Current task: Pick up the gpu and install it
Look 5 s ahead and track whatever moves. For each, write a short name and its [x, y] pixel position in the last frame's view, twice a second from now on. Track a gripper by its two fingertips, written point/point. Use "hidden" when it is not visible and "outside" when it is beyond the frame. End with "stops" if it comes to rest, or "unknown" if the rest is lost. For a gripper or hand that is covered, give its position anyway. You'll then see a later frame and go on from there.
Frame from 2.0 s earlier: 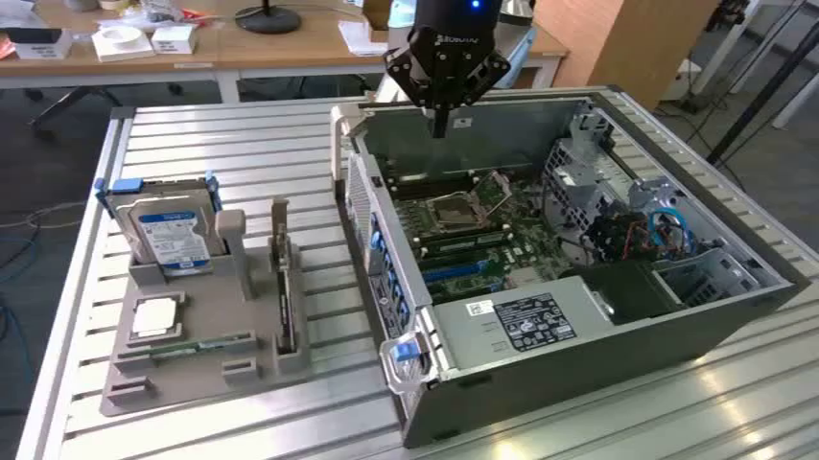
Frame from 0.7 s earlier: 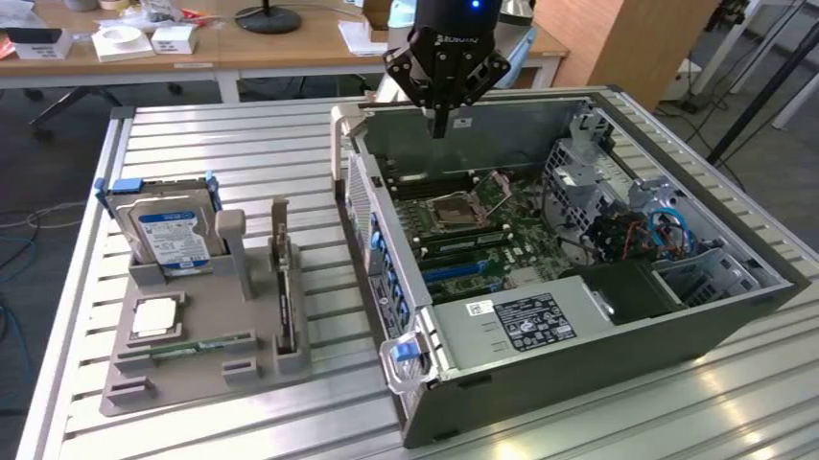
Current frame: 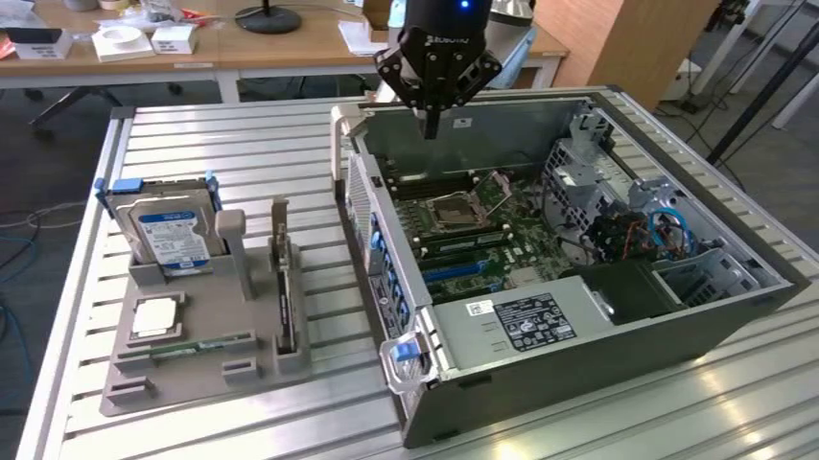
gripper: [440, 136]/[440, 136] [429, 137]/[429, 137] [417, 138]/[417, 138] [404, 139]/[404, 139] [389, 140]/[389, 140] [374, 140]/[374, 140] [361, 142]/[361, 142] [350, 143]/[350, 143] [336, 144]/[336, 144] [324, 146]/[324, 146] [314, 147]/[314, 147]

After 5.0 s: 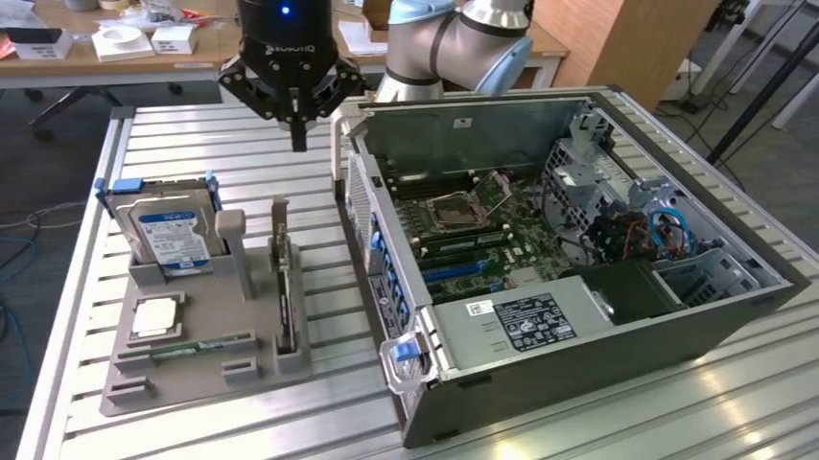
gripper: [314, 147]/[314, 147] [304, 149]/[304, 149] [296, 151]/[296, 151] [296, 151]/[295, 151] [295, 152]/[295, 152] [293, 156]/[293, 156] [290, 162]/[289, 162] [288, 169]/[288, 169] [288, 176]/[288, 176] [288, 181]/[288, 181] [288, 185]/[288, 185]

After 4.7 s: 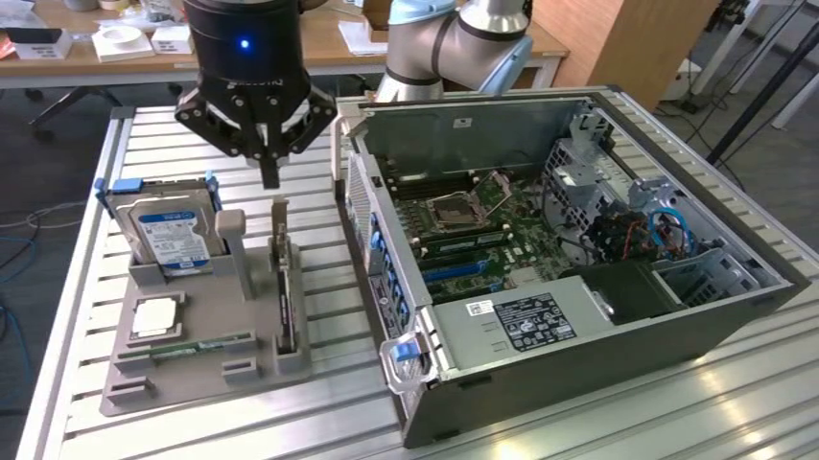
gripper: [288, 183]/[288, 183] [287, 186]/[287, 186] [287, 189]/[286, 189] [286, 190]/[286, 190] [286, 190]/[286, 190] [287, 190]/[286, 190] [294, 190]/[278, 190] [300, 189]/[272, 190] [301, 194]/[273, 195] [301, 200]/[274, 202] [302, 206]/[275, 208]

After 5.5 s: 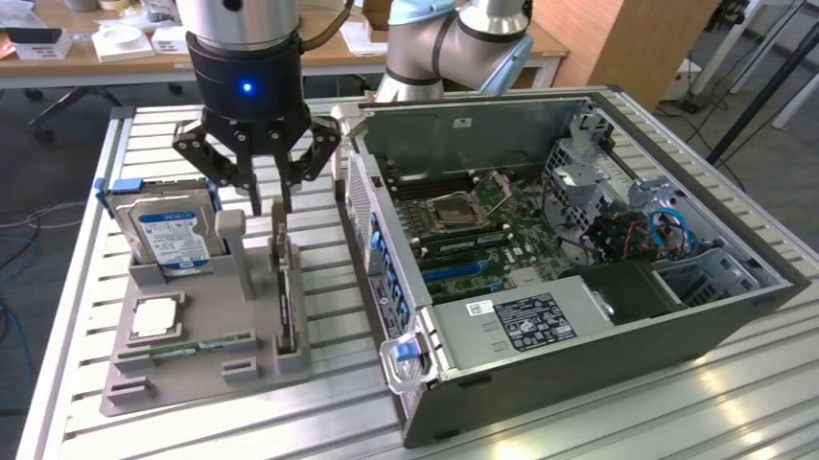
gripper: [302, 207]/[275, 209] [305, 207]/[272, 209] [309, 210]/[269, 212] [310, 217]/[270, 219] [310, 218]/[270, 220] [310, 221]/[270, 224] [311, 229]/[272, 231] [312, 235]/[273, 238] [312, 242]/[274, 244] [313, 248]/[275, 251] [313, 254]/[276, 257]

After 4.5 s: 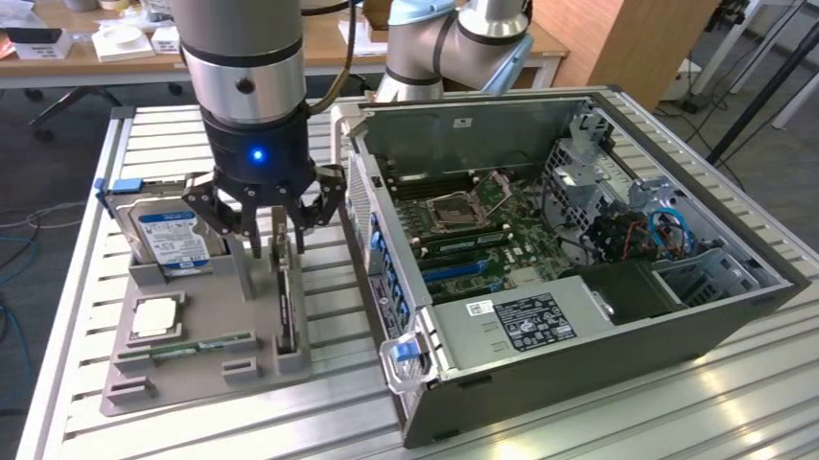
gripper: [313, 248]/[275, 251] [313, 254]/[276, 257] [314, 260]/[277, 263] [314, 265]/[277, 268] [315, 269]/[278, 272] [315, 273]/[279, 276] [315, 277]/[279, 280] [316, 281]/[280, 284] stops

